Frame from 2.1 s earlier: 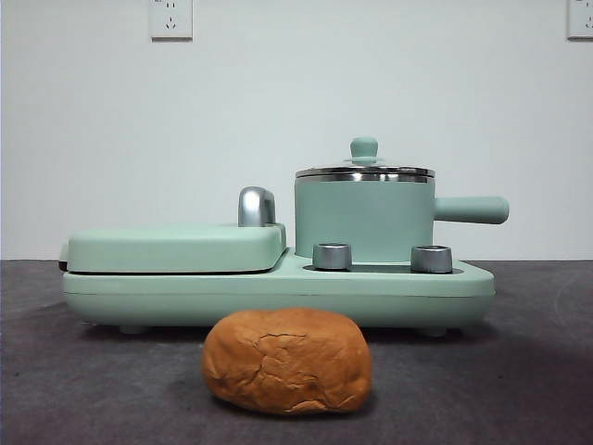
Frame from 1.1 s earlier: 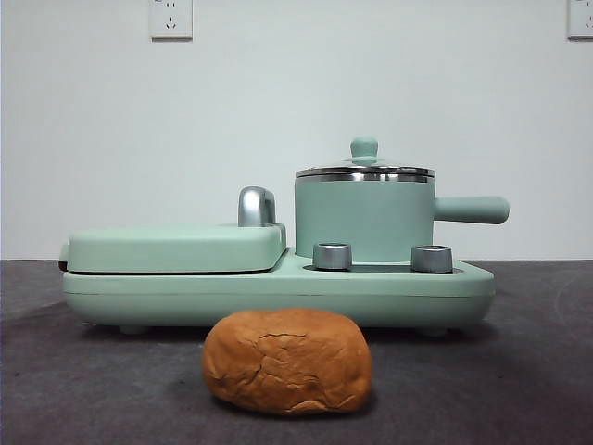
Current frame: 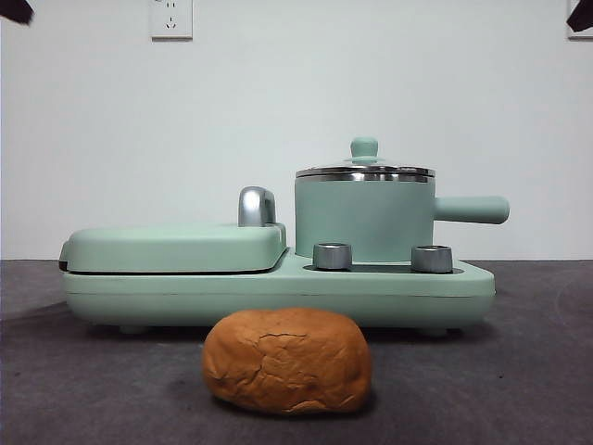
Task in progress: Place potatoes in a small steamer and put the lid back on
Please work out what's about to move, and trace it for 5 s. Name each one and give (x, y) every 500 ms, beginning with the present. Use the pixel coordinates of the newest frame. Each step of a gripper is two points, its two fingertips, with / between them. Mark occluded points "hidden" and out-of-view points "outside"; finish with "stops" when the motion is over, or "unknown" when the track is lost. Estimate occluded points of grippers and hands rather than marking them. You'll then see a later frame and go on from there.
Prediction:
glass lid with green knob: (365, 163) (365, 163) (365, 163) (365, 163) (365, 163) (365, 163) (365, 163) (365, 163) (365, 163) (365, 163) (357, 128)
left gripper: (25, 22)/(31, 18) (40, 32)/(59, 28) (74, 28)/(102, 17) (165, 38)/(199, 21) (253, 76)/(290, 61) (303, 108)/(339, 95) (343, 132)/(378, 122) (353, 149)/(389, 141) (357, 153)/(384, 148) (358, 153)/(383, 148) (349, 115)/(375, 109)
right gripper: (569, 26)/(576, 30) (567, 44)/(575, 47) (566, 43)/(574, 47) (563, 39)/(571, 43) stops

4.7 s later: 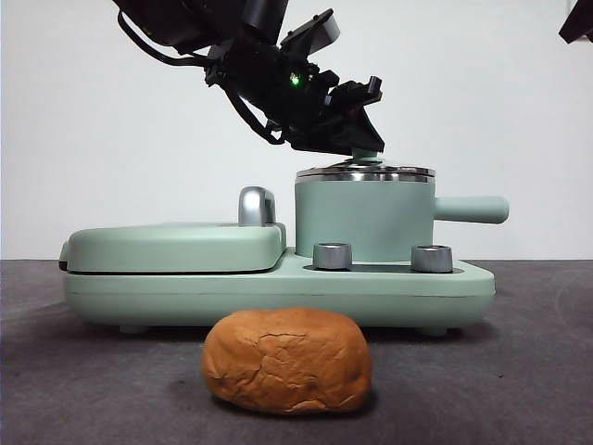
brown potato: (287, 361) (287, 361) (287, 361) (287, 361) (287, 361) (287, 361) (287, 361) (288, 362) (354, 301) (456, 140) (396, 105)
glass lid with green knob: (365, 163) (352, 106) (315, 65) (243, 46) (169, 38) (90, 30) (54, 22) (33, 19) stops
left gripper: (358, 153)/(383, 148) (343, 90)/(370, 84) (305, 42)/(335, 36) (231, 17)/(264, 13) (158, 5)/(194, 2) outside outside outside outside outside outside
right gripper: (562, 37)/(570, 42) (562, 37)/(570, 42) (548, 35)/(562, 40) (491, 51)/(515, 57) (404, 102)/(424, 110) (344, 184)/(360, 181) (316, 284)/(335, 271) (300, 370)/(321, 350) (363, 293)/(388, 277) (451, 121)/(494, 107) (388, 92)/(425, 85)

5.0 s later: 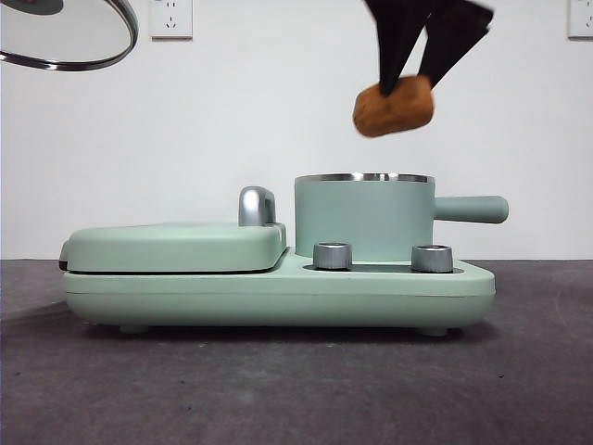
brown potato: (393, 107) (369, 184) hidden hidden hidden hidden hidden hidden hidden hidden hidden
glass lid with green knob: (33, 19) (20, 36) (20, 36) (22, 35) (51, 21) (95, 11) (188, 33) (289, 98) (346, 123) (358, 146) (361, 158)
left gripper: outside outside outside outside outside outside outside (279, 78)/(309, 70) (336, 109)/(363, 100) (350, 132)/(376, 126) (354, 146)/(379, 142)
right gripper: (385, 95)/(422, 88) (359, 177)/(389, 174) (359, 186)/(387, 184) (357, 177)/(394, 178) (393, 75)/(436, 81) (441, 0)/(489, 12) (499, 1)/(547, 19) outside outside outside outside

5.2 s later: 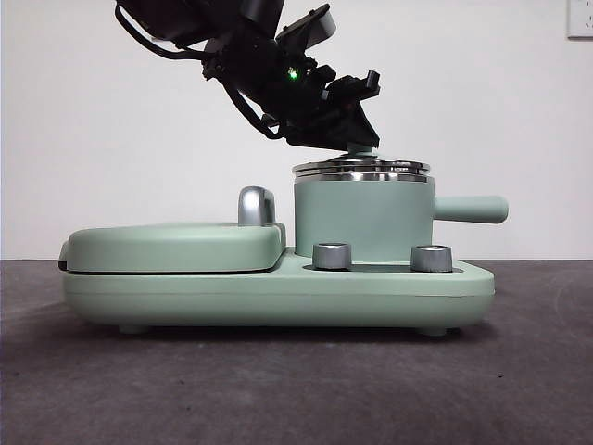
left gripper: (354, 149)/(379, 145) (357, 153)/(383, 148) (356, 153)/(384, 150) (349, 153)/(390, 146) (322, 124)/(361, 107) (249, 98)/(287, 71) (161, 117)/(202, 87) (88, 112)/(130, 73) (85, 98)/(93, 91) (83, 96)/(91, 90) outside
right gripper: outside outside outside outside outside outside (554, 32)/(591, 51) (527, 51)/(577, 71) (547, 61)/(559, 66) stops

